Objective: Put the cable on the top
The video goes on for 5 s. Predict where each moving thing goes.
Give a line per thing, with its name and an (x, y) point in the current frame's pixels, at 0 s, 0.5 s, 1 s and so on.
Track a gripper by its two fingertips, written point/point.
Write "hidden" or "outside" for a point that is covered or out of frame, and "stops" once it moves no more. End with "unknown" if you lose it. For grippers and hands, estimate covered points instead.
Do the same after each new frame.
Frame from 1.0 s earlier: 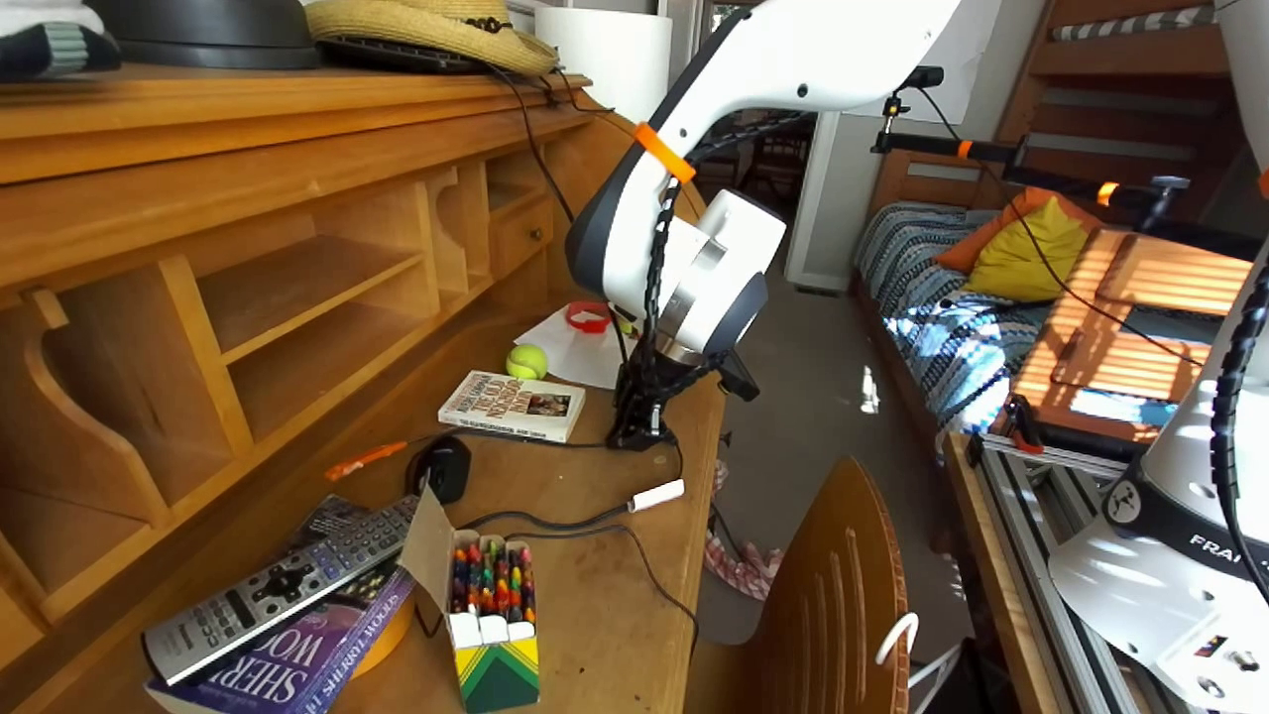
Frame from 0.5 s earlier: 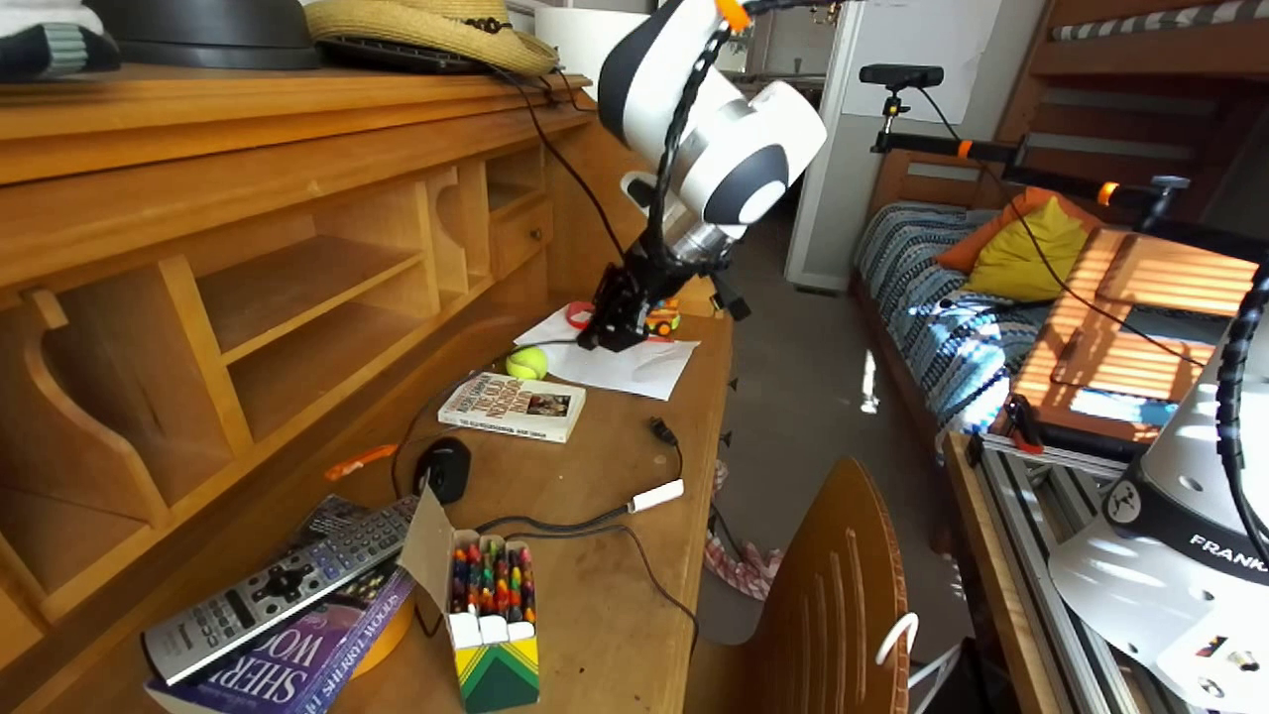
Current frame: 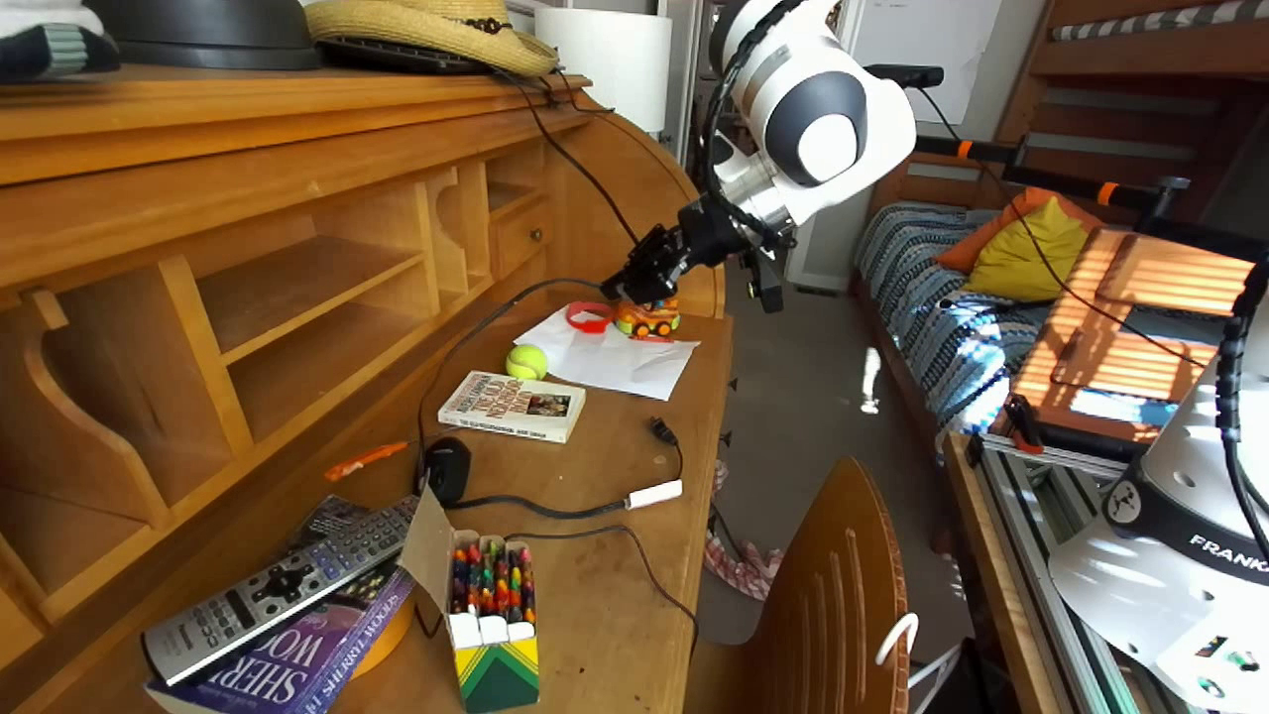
black power cable with white tag: (535, 341) (541, 344) (560, 315) (585, 269) (653, 228) (681, 193) (702, 159) (716, 128) (629, 143) (607, 142) (633, 127)
gripper: (604, 295)/(604, 298) (640, 322)/(640, 325) (670, 299)/(671, 303) (697, 195)/(696, 197) (749, 73)/(746, 74) (763, 49)/(760, 49) outside outside outside outside outside

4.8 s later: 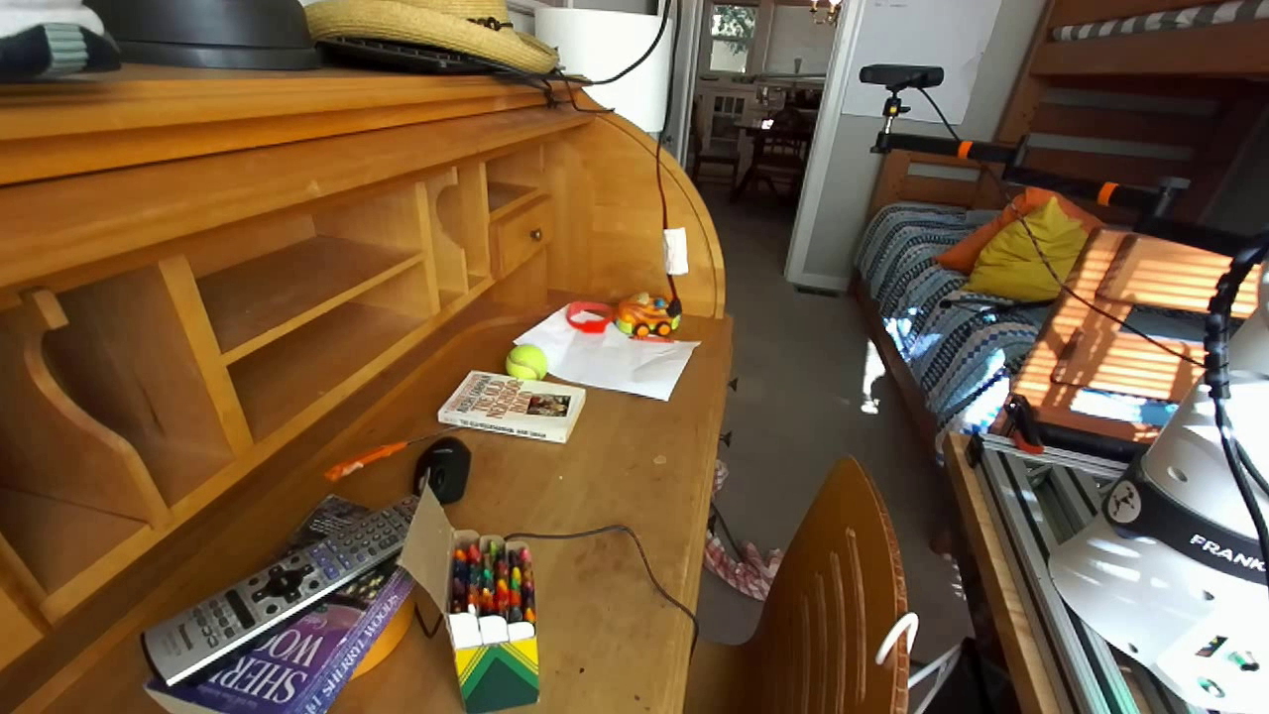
black power cable with white tag: (638, 131) (624, 123) (585, 125) (545, 112) (537, 119) (529, 126) (521, 138) (512, 155) (502, 157) (483, 196) (456, 274)

